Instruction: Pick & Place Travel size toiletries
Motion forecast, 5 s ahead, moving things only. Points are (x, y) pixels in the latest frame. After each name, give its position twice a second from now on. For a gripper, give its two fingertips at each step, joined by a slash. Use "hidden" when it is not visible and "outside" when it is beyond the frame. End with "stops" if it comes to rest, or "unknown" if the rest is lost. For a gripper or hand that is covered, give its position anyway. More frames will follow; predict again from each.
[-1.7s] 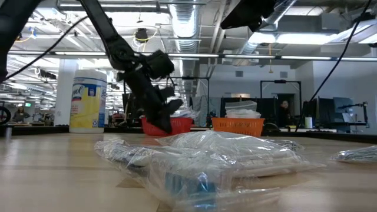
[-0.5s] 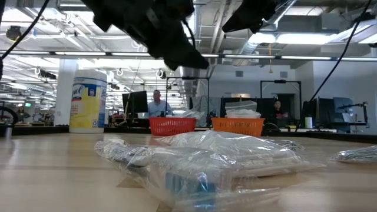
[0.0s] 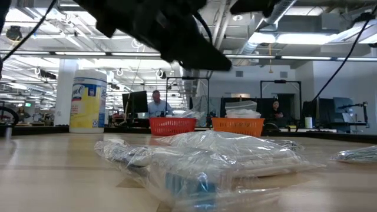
small clear plastic packet: (280, 146) (280, 146) (280, 146) (277, 143) (274, 141) (268, 135) (248, 72) (227, 8) hidden hidden hidden
robot's left gripper: (229, 65)/(228, 62) (270, 103)/(270, 103) (273, 120)/(276, 123) (278, 144)/(281, 148) (266, 151)/(269, 153) (263, 148)/(263, 149) (243, 86)/(243, 86) (224, 15)/(224, 14) outside outside outside
robot's right gripper: (231, 12)/(231, 12) outside outside outside outside outside outside outside outside outside outside

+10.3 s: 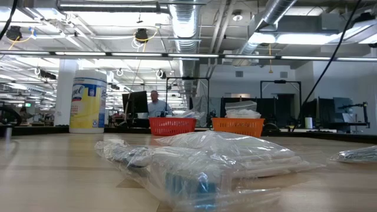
robot's right gripper: outside outside outside outside outside outside/(371, 59) outside/(362, 110) outside/(356, 136) outside/(344, 139) (350, 145)/(312, 135) (304, 137)/(276, 131)

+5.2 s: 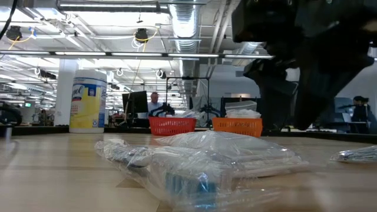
bag of cotton swabs: (232, 154) (224, 155) (217, 156) (211, 157) (206, 157) (205, 157) (205, 157) (204, 156) (198, 143) (196, 140) (196, 140)
plastic-wrapped blue toothbrush: (178, 174) (174, 175) (170, 175) (159, 177) (149, 178) (147, 178) (151, 178) stops
robot's right gripper: (295, 132)/(267, 129) (320, 167)/(284, 175) (279, 152)/(252, 164) (243, 151)/(235, 156) (228, 144)/(228, 145) (230, 55)/(230, 55) (258, 109)/(258, 109) (248, 131)/(248, 131) (203, 142)/(203, 142) (209, 63)/(209, 63) (239, 110)/(239, 110)

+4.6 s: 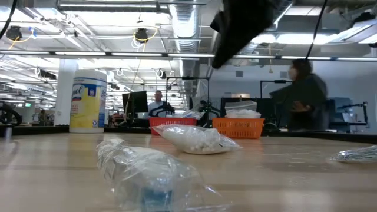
bag of cotton swabs: (196, 140) (196, 140) (196, 140) (196, 140) (196, 140) (199, 139) (200, 137) (187, 97) (174, 58) (174, 54) (175, 53)
robot's left gripper: outside outside outside (163, 54)/(170, 36) (150, 115)/(157, 93) (169, 147)/(178, 122) (186, 142)/(192, 122) (166, 114)/(166, 114) (152, 51)/(152, 51) (153, 55)/(152, 55) (154, 52)/(154, 52)
robot's right gripper: (215, 66)/(215, 66) (237, 109)/(237, 109) (218, 99)/(218, 99) (221, 75)/(221, 75) (246, 111)/(243, 123) (234, 144)/(234, 159) (230, 147)/(229, 157) (240, 77)/(234, 96) (217, 24)/(213, 39) (205, 24)/(201, 42) (187, 27)/(184, 52)

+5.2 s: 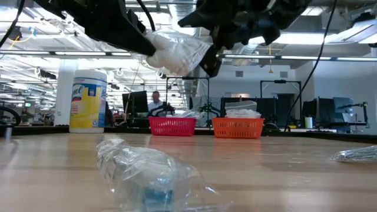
bag of cotton swabs: (176, 53) (174, 56) (175, 67) (184, 79) (194, 83) (200, 82) (198, 84) (199, 91) (209, 62) (213, 73) (218, 83)
robot's left gripper: (154, 52)/(154, 52) (154, 53)/(154, 53) (155, 60)/(155, 59) (147, 76)/(143, 67) (154, 76)/(150, 68) (163, 62)/(158, 52) (179, 62)/(179, 52) (176, 73)/(175, 64) (142, 40)/(139, 28) (137, 39)/(135, 27) (138, 36)/(136, 25)
robot's right gripper: (179, 26)/(176, 52) (176, 42)/(175, 60) (180, 59)/(180, 60) (183, 60)/(183, 61) (200, 56)/(200, 56) (203, 58)/(203, 58) (199, 61)/(199, 61) (200, 66)/(200, 66) (206, 50)/(206, 50) (230, 46)/(230, 46) (214, 64)/(214, 64)

